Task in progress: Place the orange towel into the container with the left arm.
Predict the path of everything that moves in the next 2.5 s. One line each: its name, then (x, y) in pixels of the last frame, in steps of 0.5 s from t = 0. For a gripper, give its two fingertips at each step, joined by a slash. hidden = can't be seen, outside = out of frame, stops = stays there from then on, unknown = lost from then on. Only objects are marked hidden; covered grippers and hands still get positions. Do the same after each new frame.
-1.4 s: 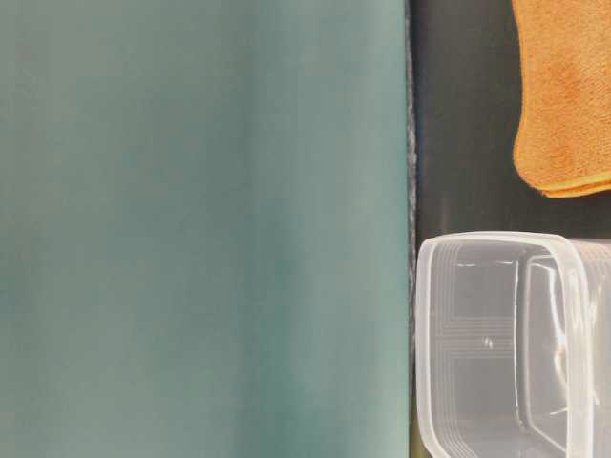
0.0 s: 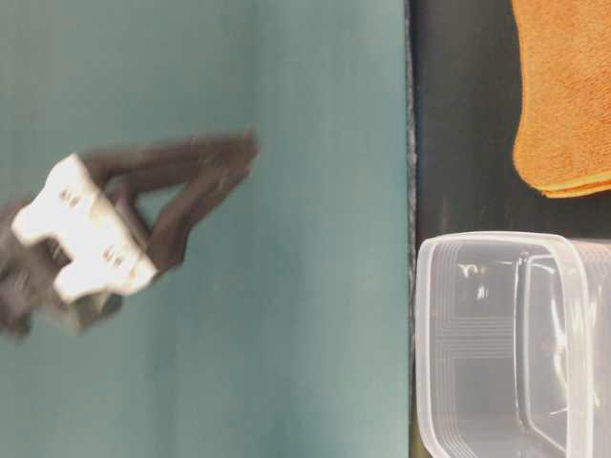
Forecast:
orange towel: (567, 96) (567, 96) (567, 96) (537, 77) (475, 189) (413, 302)
black and white robot gripper: (255, 140)/(257, 152) (527, 55)/(527, 67) (608, 48)/(608, 65) (511, 36)/(511, 47) (446, 175)/(447, 187) (380, 315)/(382, 327)

